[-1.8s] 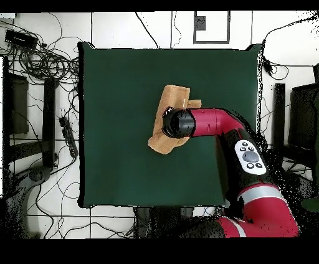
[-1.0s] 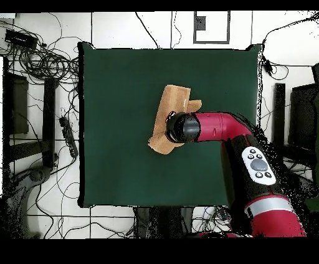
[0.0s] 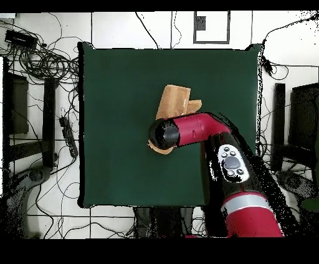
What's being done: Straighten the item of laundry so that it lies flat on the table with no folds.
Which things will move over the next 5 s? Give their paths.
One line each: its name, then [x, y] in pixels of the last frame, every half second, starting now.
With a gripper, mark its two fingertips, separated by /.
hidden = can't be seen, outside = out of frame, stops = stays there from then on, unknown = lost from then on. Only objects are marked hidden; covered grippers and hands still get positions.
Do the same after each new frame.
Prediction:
gripper: [169, 125]/[178, 129] [161, 131]/[171, 133] [174, 129]/[183, 133] [194, 125]/[203, 130] [190, 121]/[199, 126] [181, 120]/[190, 124] [177, 122]/[186, 126] [172, 125]/[181, 128] [173, 125]/[182, 128] [178, 118]/[188, 122] [180, 118]/[189, 122]

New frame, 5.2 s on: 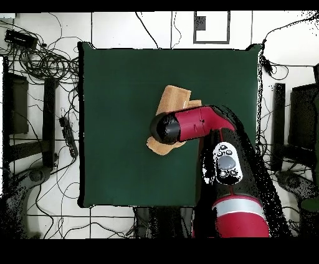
gripper: [181, 120]/[190, 124] [185, 125]/[194, 129] [182, 126]/[191, 130] [182, 128]/[191, 131] [182, 128]/[191, 132] [183, 125]/[193, 129] [183, 123]/[192, 127] [182, 123]/[191, 127] [180, 123]/[189, 127] [172, 124]/[181, 127] [171, 124]/[180, 127]

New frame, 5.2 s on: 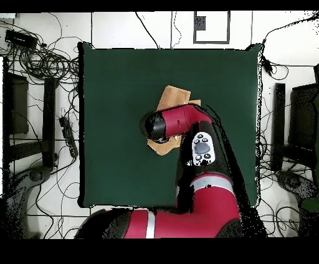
tan towel: [173, 120] [174, 120] [174, 120] [173, 121] [168, 122] [165, 121] [162, 121] [159, 122] [157, 122] [155, 121] [153, 118]
gripper: [172, 124]/[180, 127] [184, 125]/[184, 125] [187, 126]/[187, 126] [180, 126]/[180, 126] [164, 127]/[164, 127] [149, 124]/[149, 124] [146, 122]/[146, 122] [143, 126]/[143, 126] [139, 123]/[139, 123] [137, 116]/[137, 116] [134, 106]/[134, 106]

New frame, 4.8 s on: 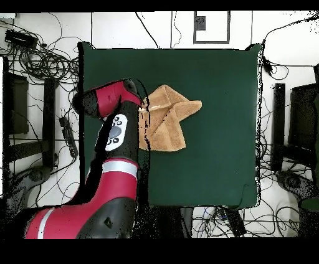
tan towel: [154, 119] [151, 115] [149, 112] [152, 112] [160, 114] [161, 114] [159, 114] [155, 113] stops
gripper: [136, 109]/[136, 109] [126, 95]/[126, 95] [119, 84]/[119, 84] [135, 90]/[135, 90] [165, 92]/[166, 96] [165, 93]/[170, 102] [155, 94]/[160, 103] [148, 95]/[154, 104] [145, 93]/[150, 102] [158, 94]/[163, 103] [167, 99]/[172, 107]

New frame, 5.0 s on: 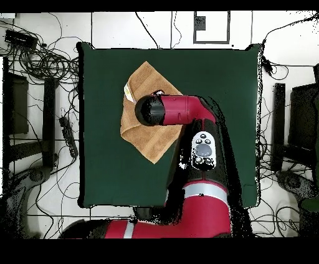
gripper: [167, 98]/[172, 107] [162, 109]/[166, 118] [153, 108]/[159, 116] [135, 106]/[141, 113] [133, 107]/[140, 113] [134, 106]/[141, 113] [152, 103]/[158, 111] [168, 99]/[173, 107] [165, 100]/[170, 109] [158, 103]/[163, 111] [146, 106]/[152, 113]

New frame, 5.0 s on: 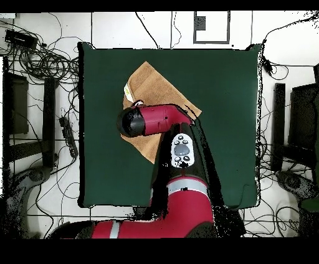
gripper: [147, 105]/[153, 113] [140, 105]/[146, 113] [142, 106]/[148, 114] [142, 110]/[148, 118] [142, 110]/[148, 118] [142, 111]/[148, 118] [142, 108]/[148, 116] [141, 107]/[147, 115] [139, 108]/[145, 115] [138, 112]/[144, 119] [139, 113]/[145, 121]

